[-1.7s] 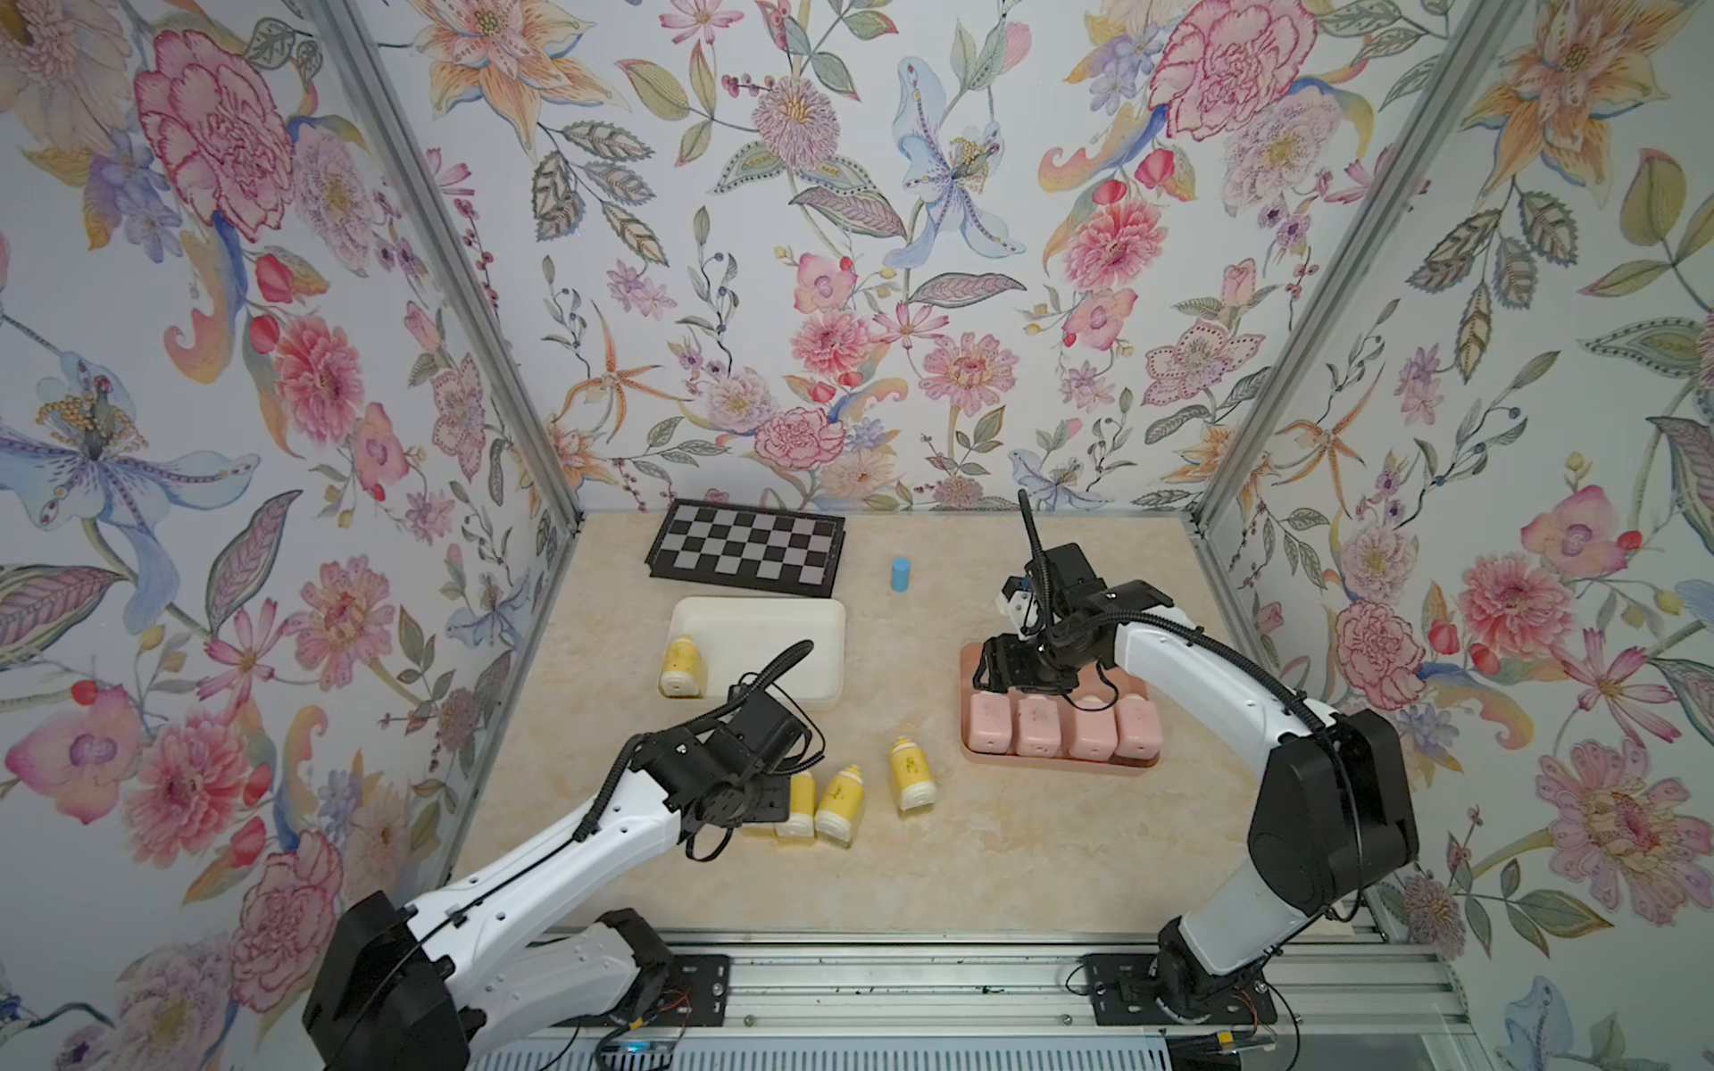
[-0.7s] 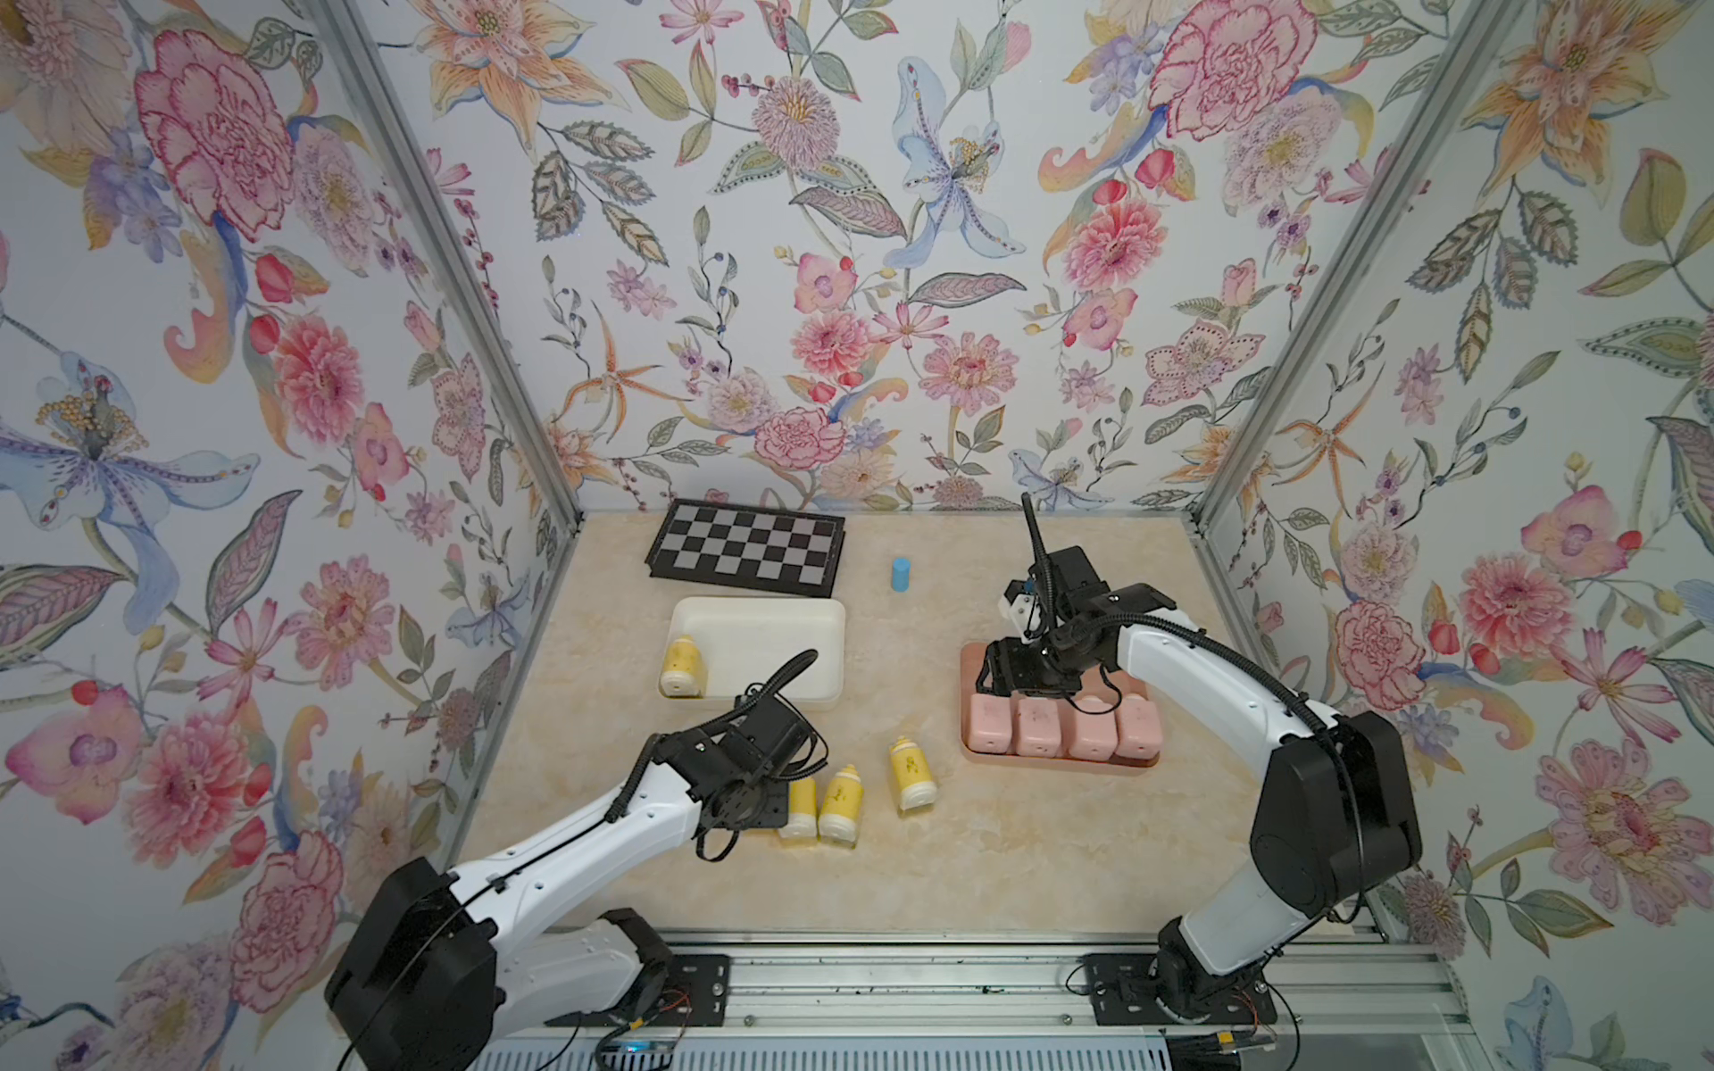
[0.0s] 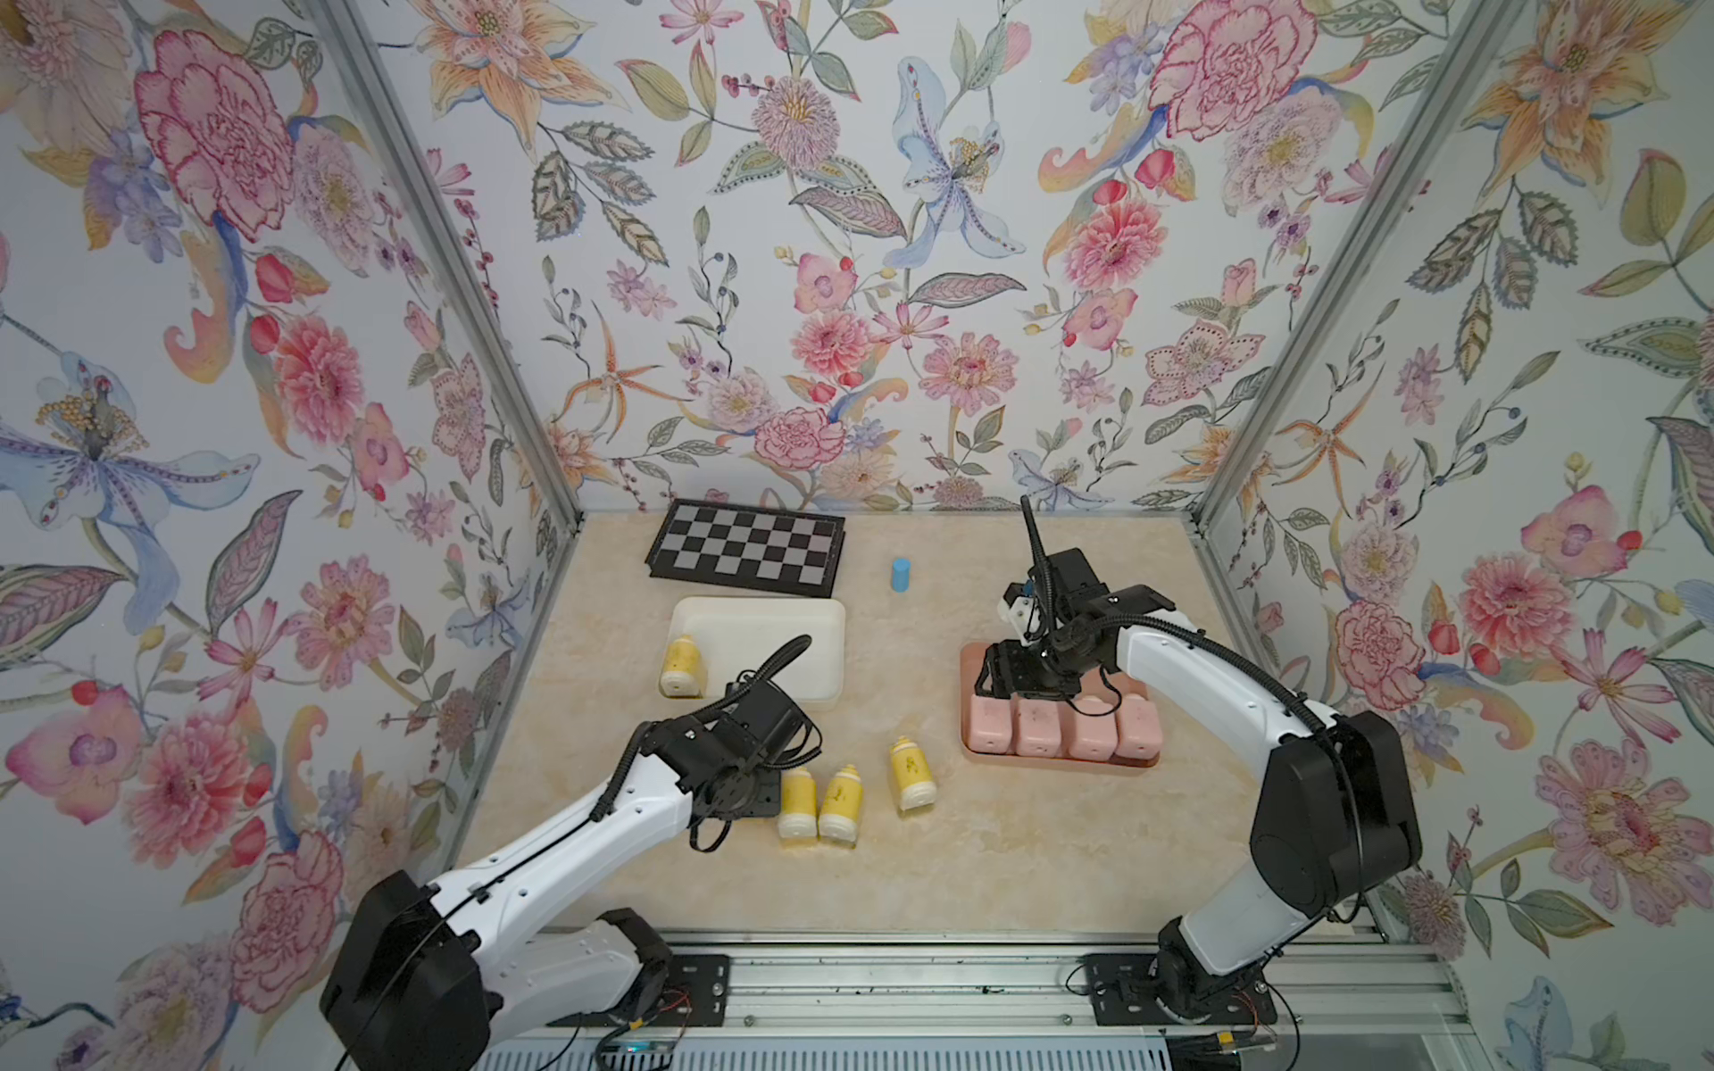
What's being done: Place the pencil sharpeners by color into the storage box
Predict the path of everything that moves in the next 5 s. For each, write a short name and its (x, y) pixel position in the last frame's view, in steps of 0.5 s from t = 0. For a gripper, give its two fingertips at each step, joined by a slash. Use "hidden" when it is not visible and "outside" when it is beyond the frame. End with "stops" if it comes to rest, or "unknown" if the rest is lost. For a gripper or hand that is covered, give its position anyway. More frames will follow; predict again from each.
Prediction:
robot's left gripper: (726, 791)/(763, 790) (733, 742)/(770, 741) (743, 702)/(781, 703) (767, 653)/(803, 654) (789, 650)/(823, 651) (799, 649)/(832, 648) (796, 663)/(828, 661) stops

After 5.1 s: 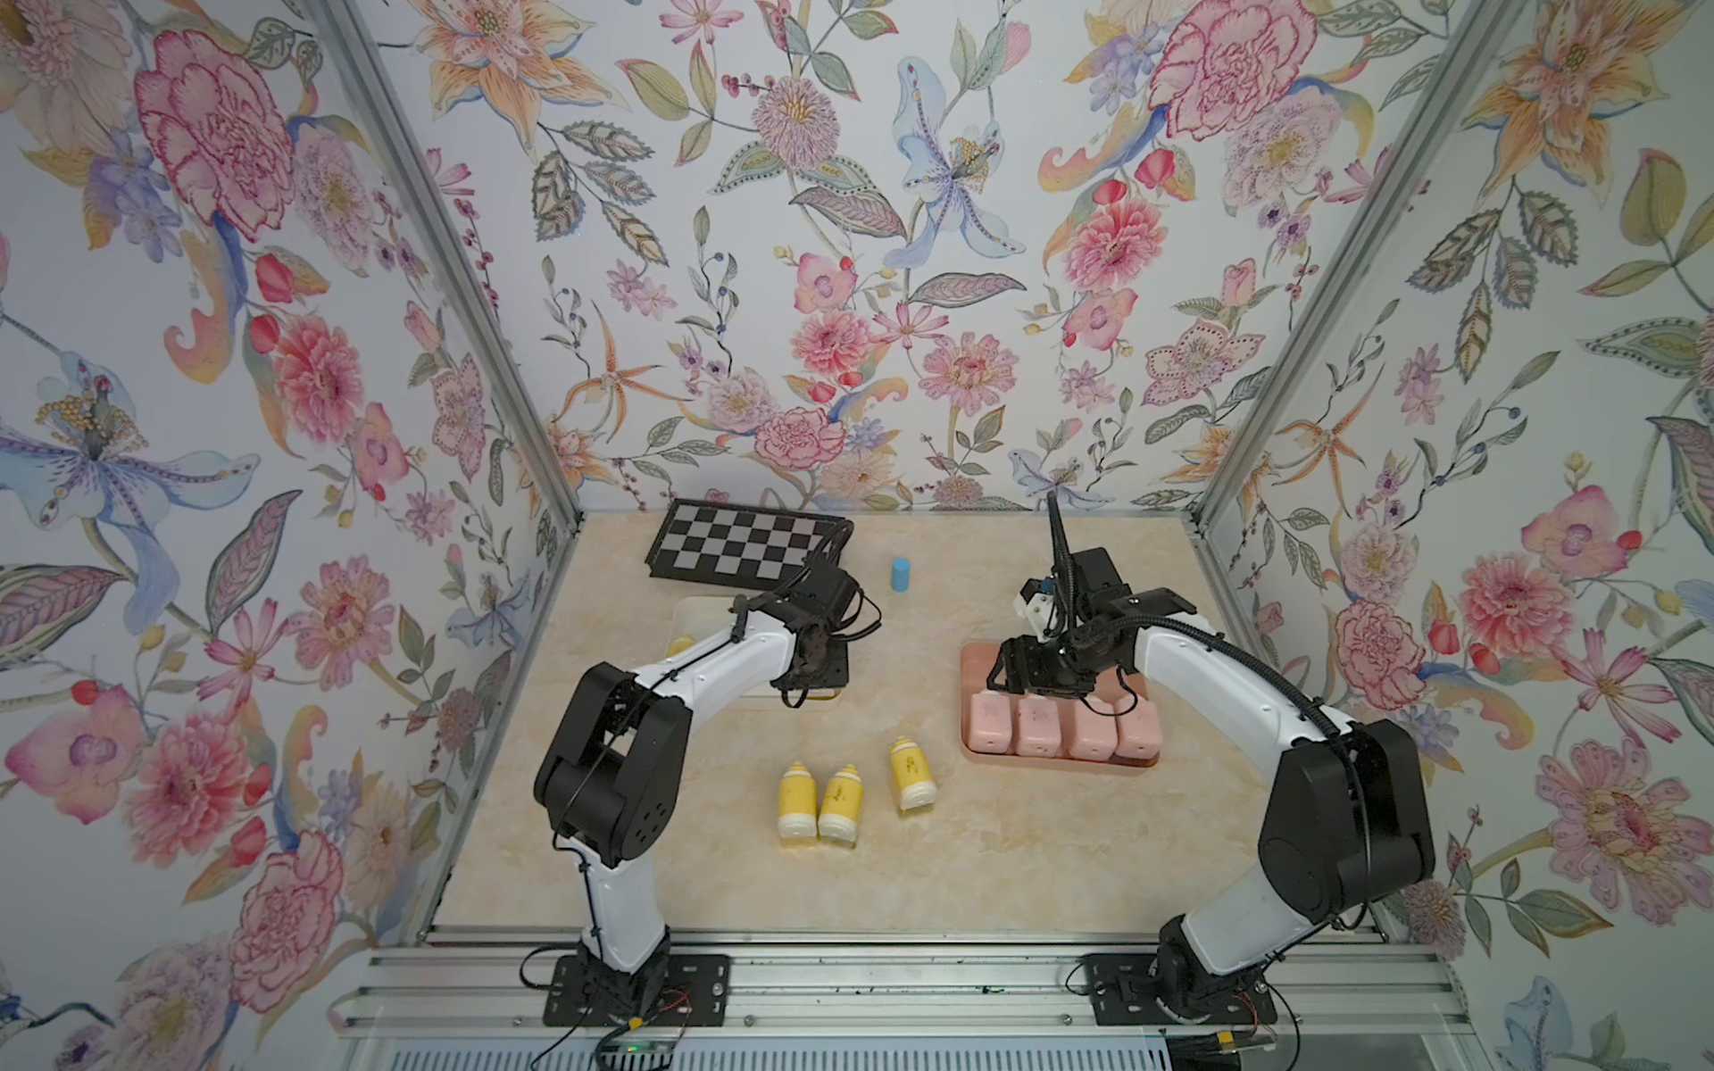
robot's left gripper: (801, 675)/(833, 673) (803, 682)/(840, 679) (802, 680)/(844, 677) (802, 672)/(846, 669) (772, 646)/(821, 641) (724, 732)/(775, 725) (760, 787)/(811, 783) (768, 799)/(820, 794) (774, 802)/(820, 798) stops

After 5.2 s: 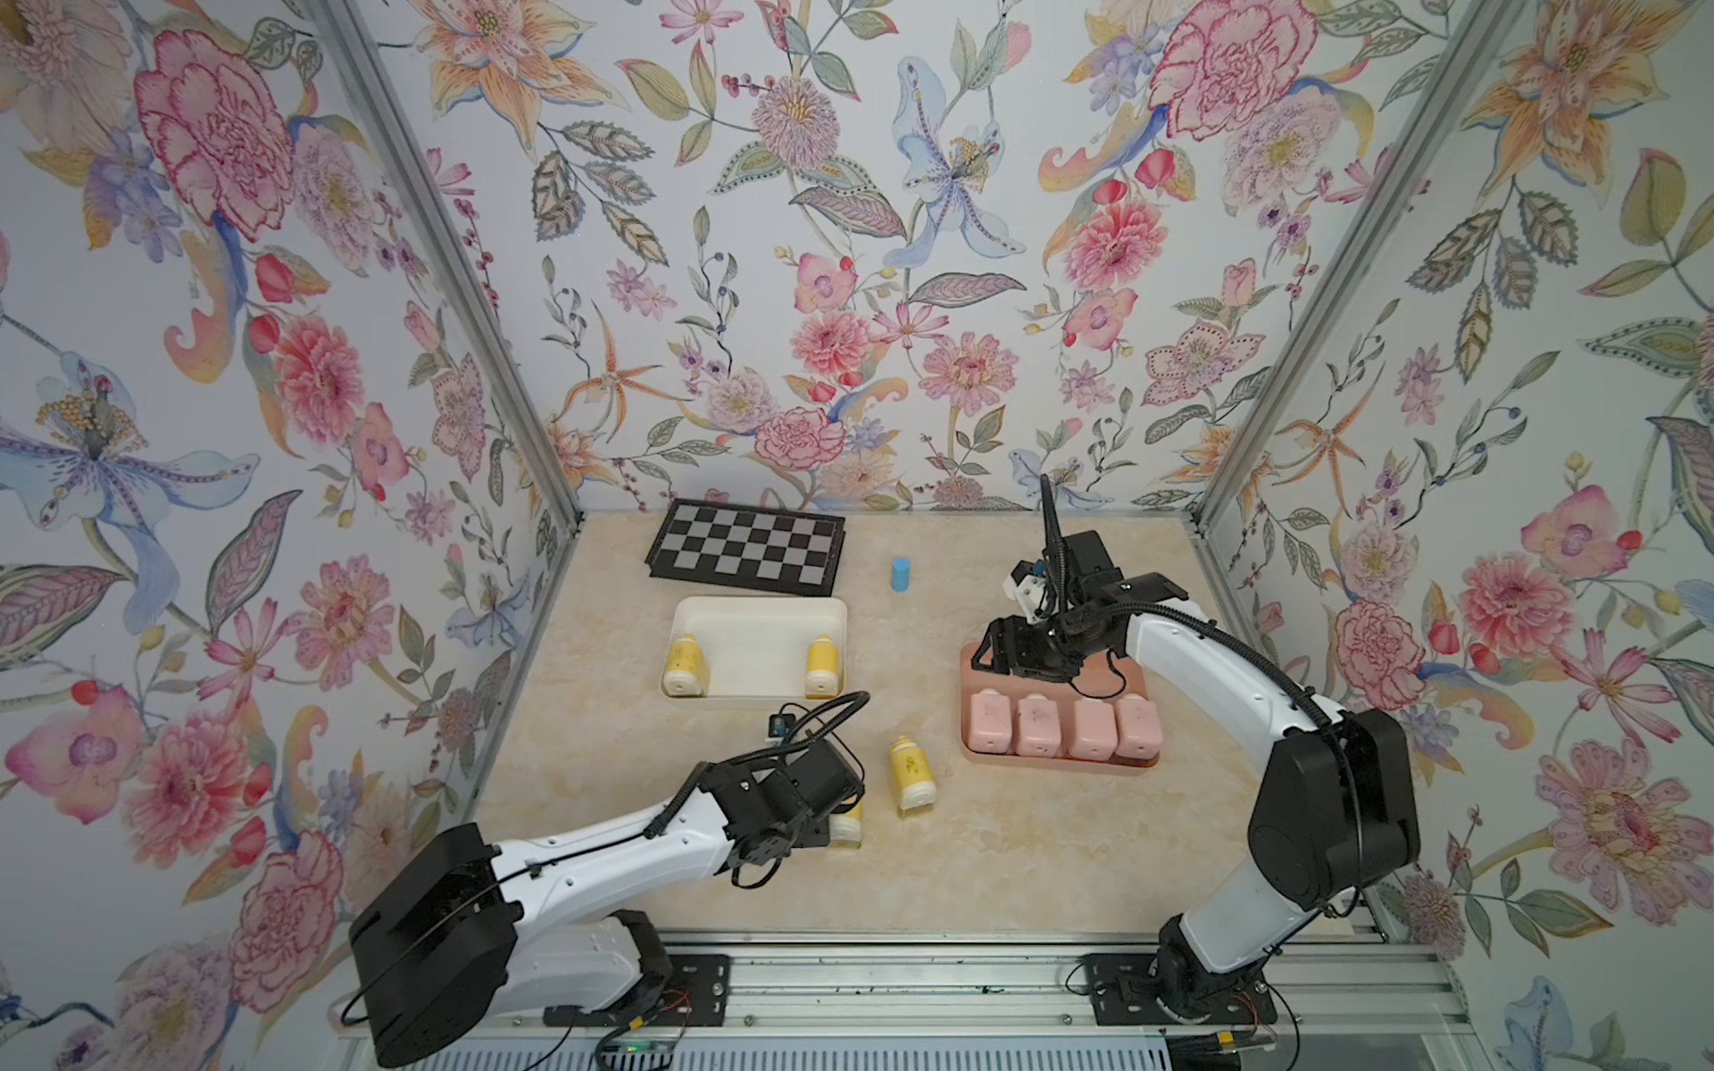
robot's left gripper: (778, 813)/(815, 810) (759, 813)/(796, 810) (729, 797)/(767, 791) (706, 752)/(744, 745) (716, 695)/(753, 692) (746, 654)/(781, 653) (755, 658)/(788, 656) stops

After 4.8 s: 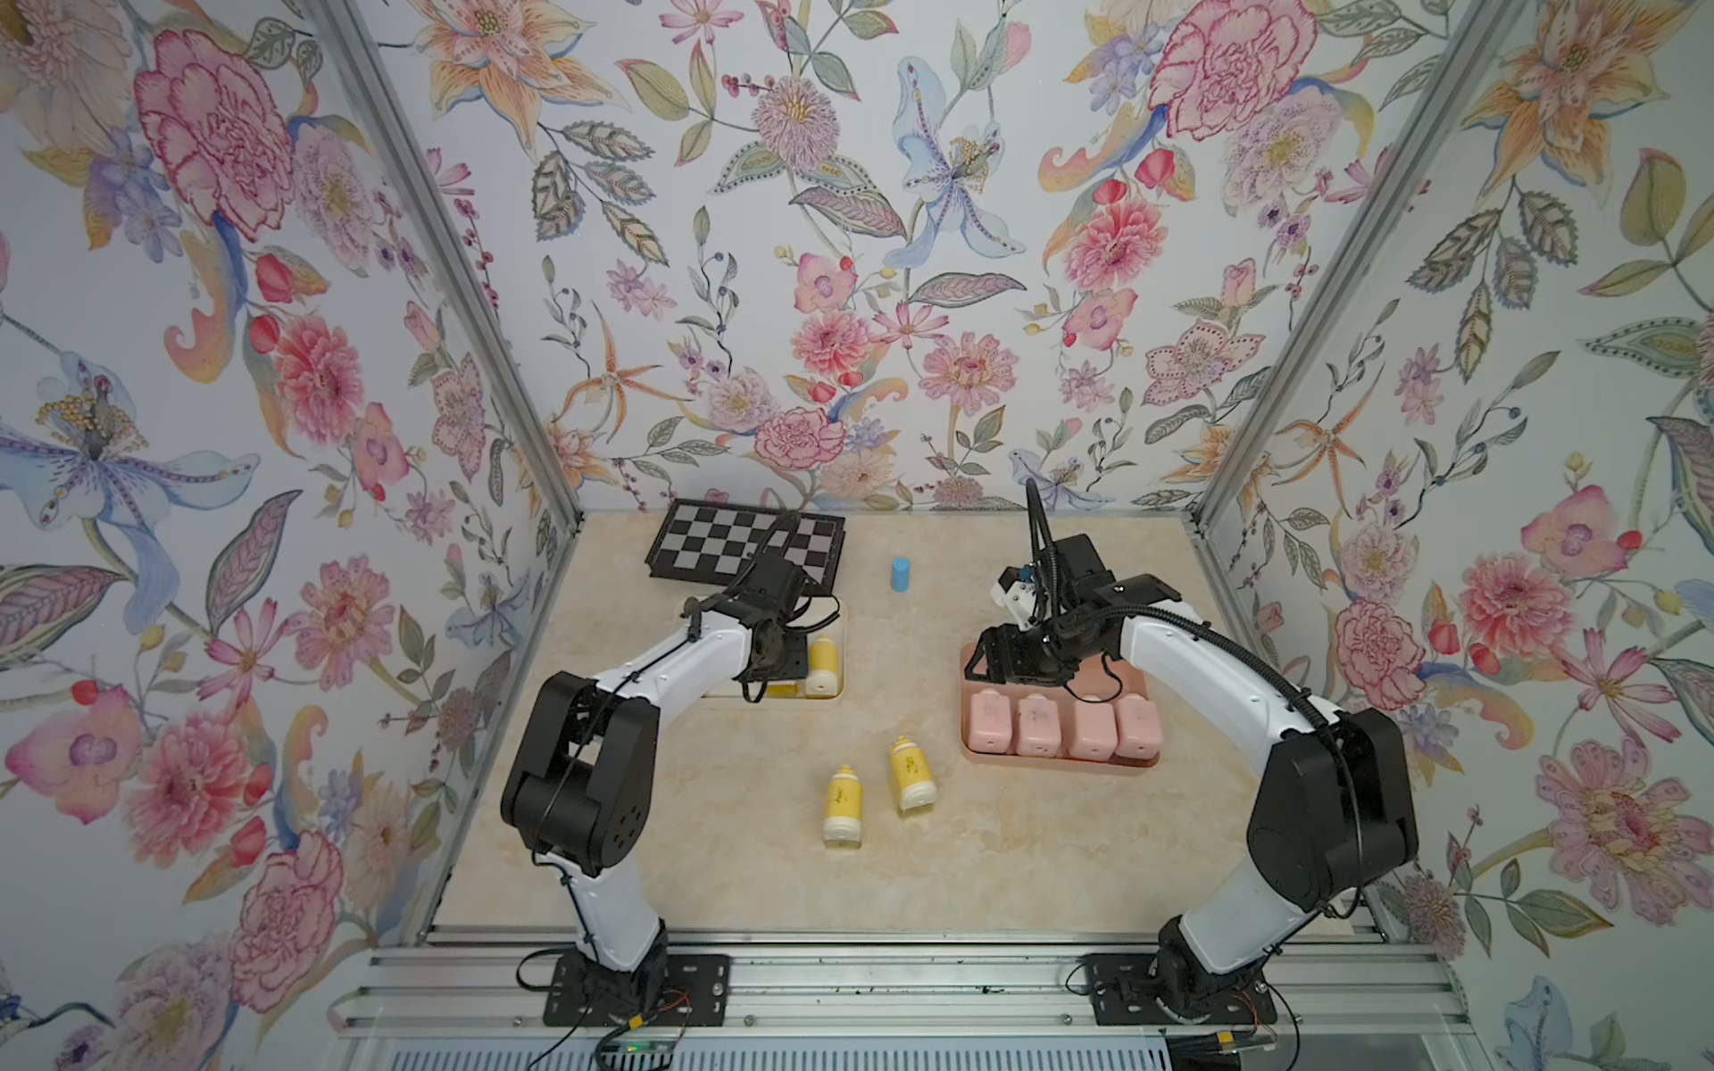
robot's left gripper: (764, 665)/(796, 662) (765, 668)/(797, 665) (768, 670)/(800, 667) (772, 673)/(803, 670) (771, 674)/(805, 670) (767, 673)/(805, 669) (758, 661)/(798, 657) (743, 644)/(789, 638) (793, 719)/(841, 721) (822, 766)/(872, 772) (826, 796)/(873, 802)

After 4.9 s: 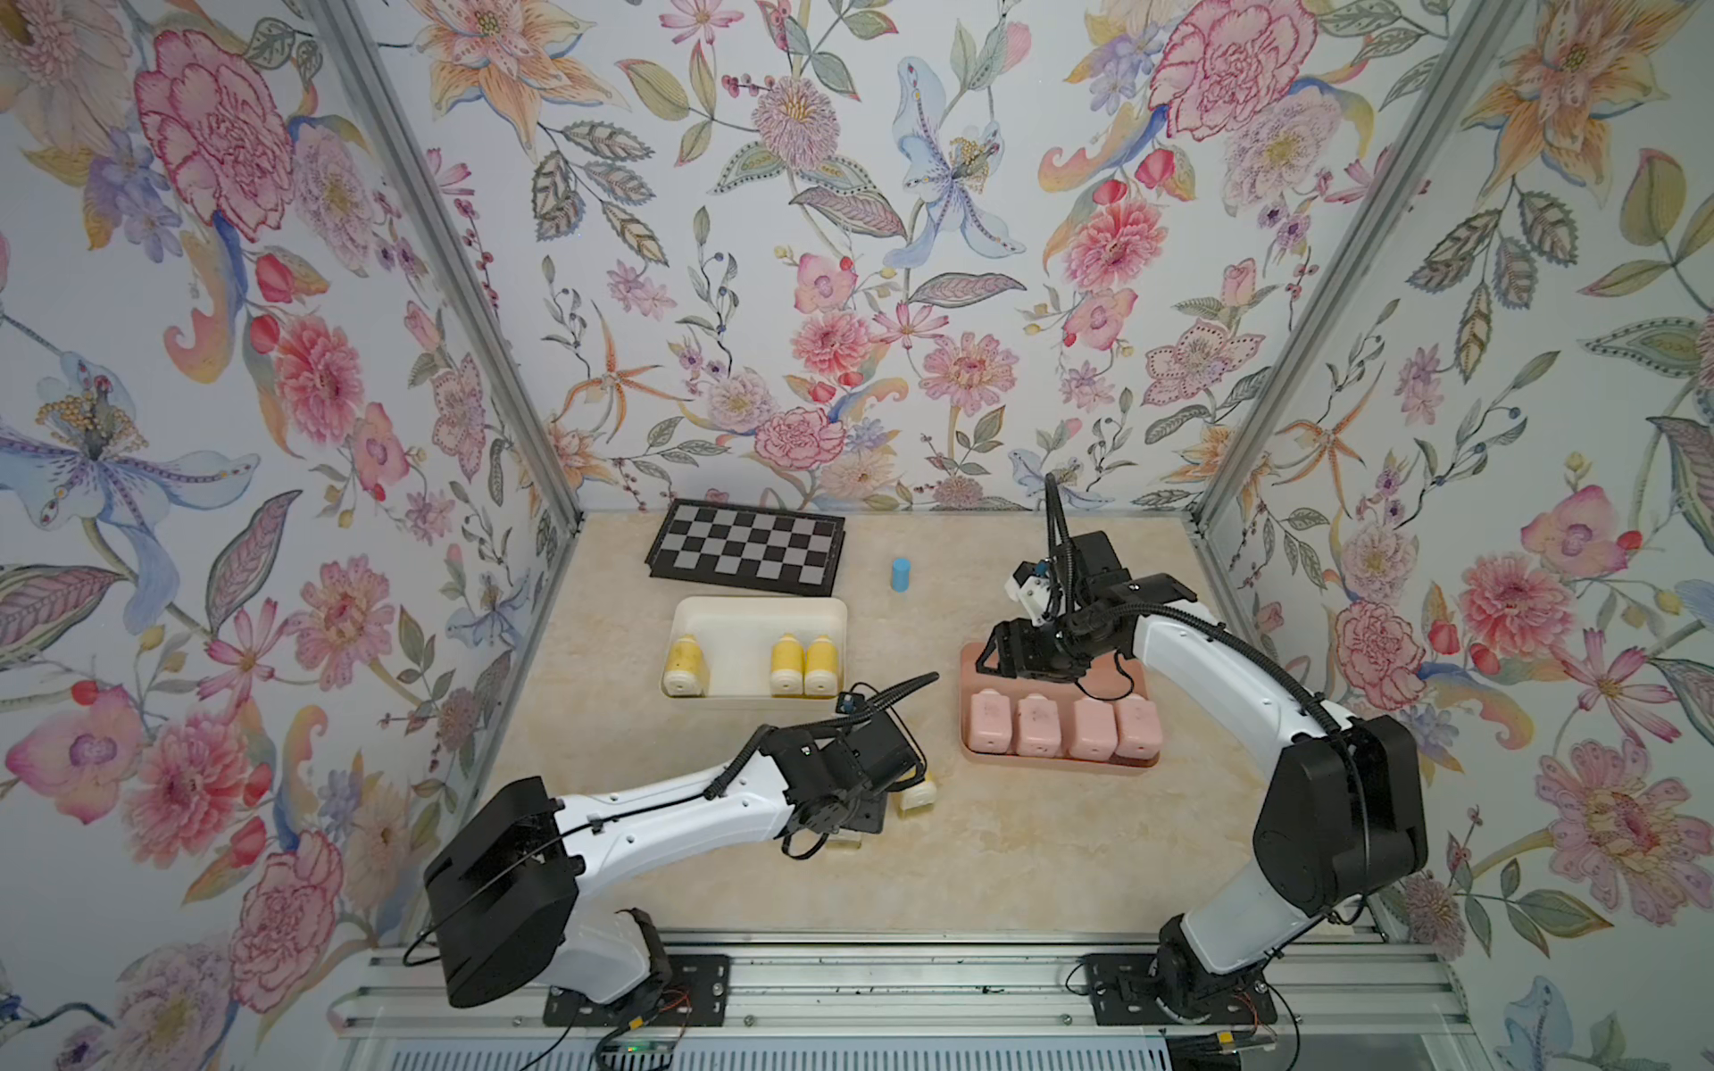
yellow pencil sharpener: (844, 809) hidden hidden hidden (731, 685) (729, 653) (735, 643) (740, 654) (744, 663) stops
robot's left gripper: (824, 793)/(872, 800) (828, 813)/(867, 817) (825, 815)/(861, 819) (775, 779)/(812, 779) (712, 697)/(749, 694) (706, 640)/(741, 639) (721, 635)/(754, 635) (726, 649)/(758, 647) (730, 658)/(762, 656) stops

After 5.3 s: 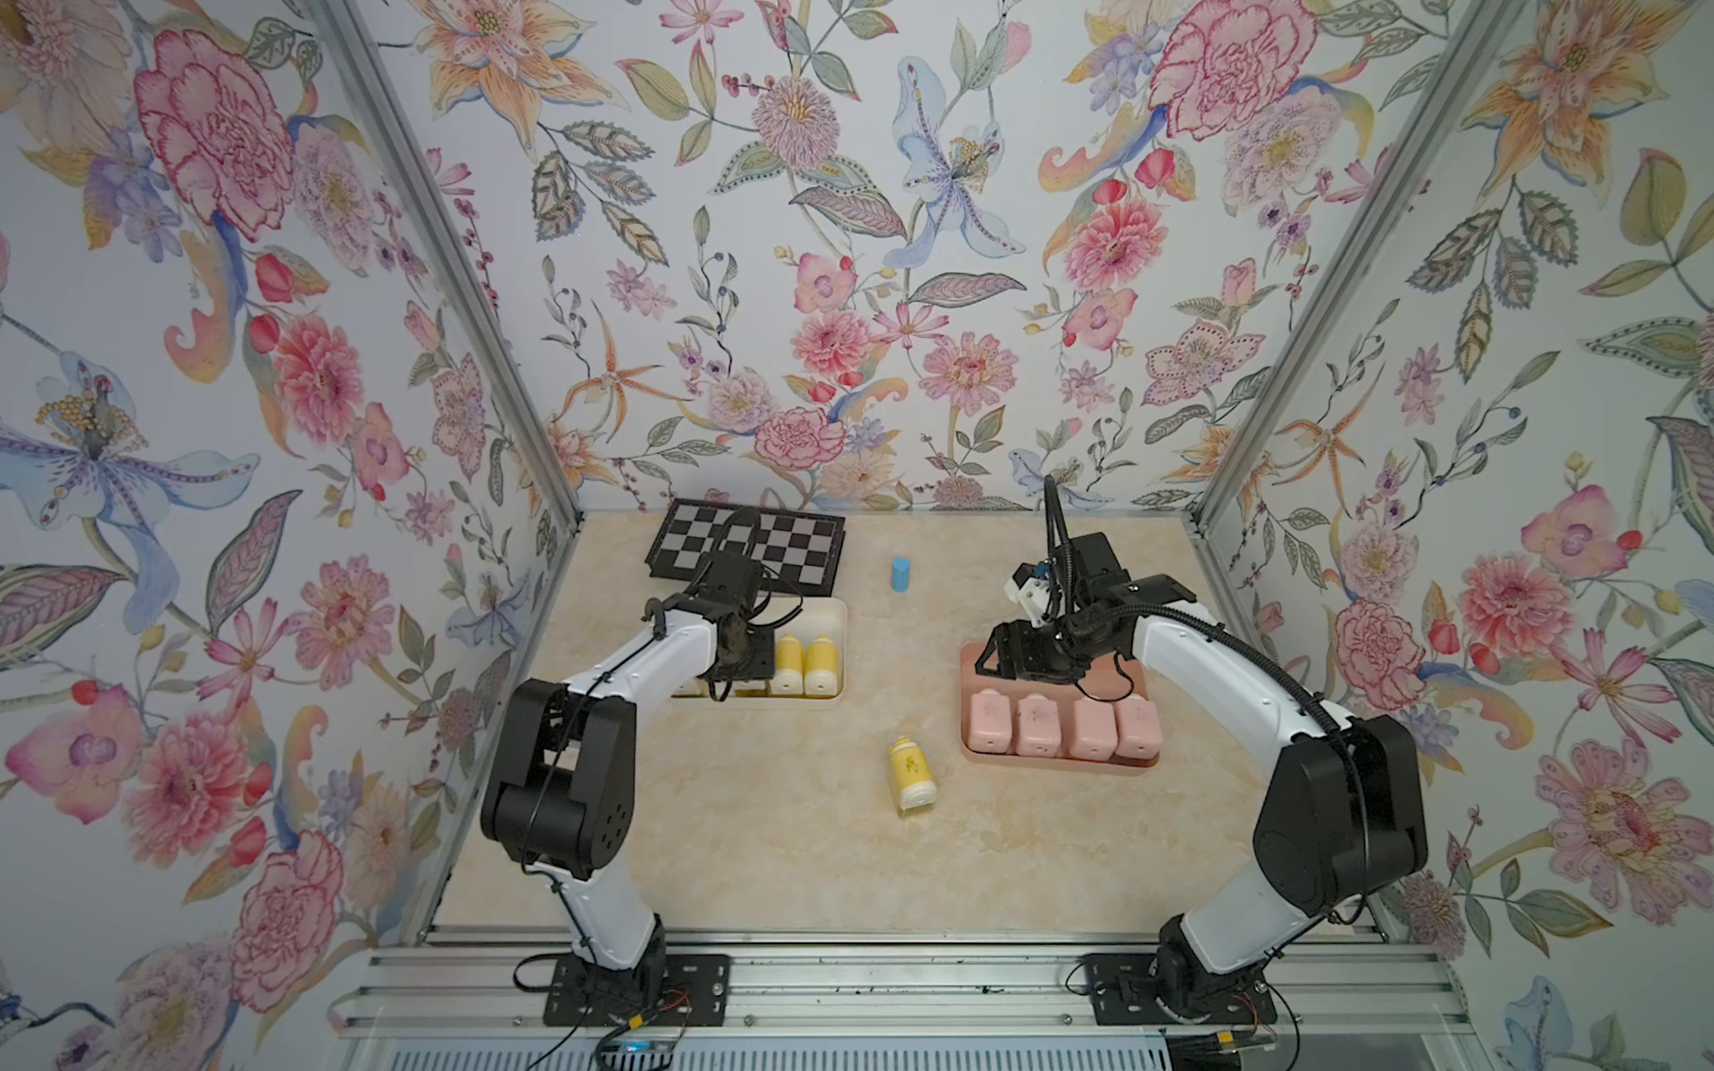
robot's left gripper: (735, 666)/(767, 664) (739, 663)/(770, 660) (738, 665)/(770, 663) (740, 666)/(771, 663) (737, 667)/(774, 664) (730, 659)/(770, 656) (728, 628)/(774, 624) (824, 690)/(874, 693) (865, 743)/(920, 746) (874, 765)/(929, 769) (885, 769)/(932, 774)
robot's right gripper: (977, 668)/(1016, 673) (978, 668)/(1017, 672) (978, 668)/(1017, 672) (979, 668)/(1017, 672) (979, 668)/(1017, 672) (979, 668)/(1017, 672) (979, 667)/(1017, 672) (988, 662)/(1026, 667) (1004, 653)/(1043, 660) stops

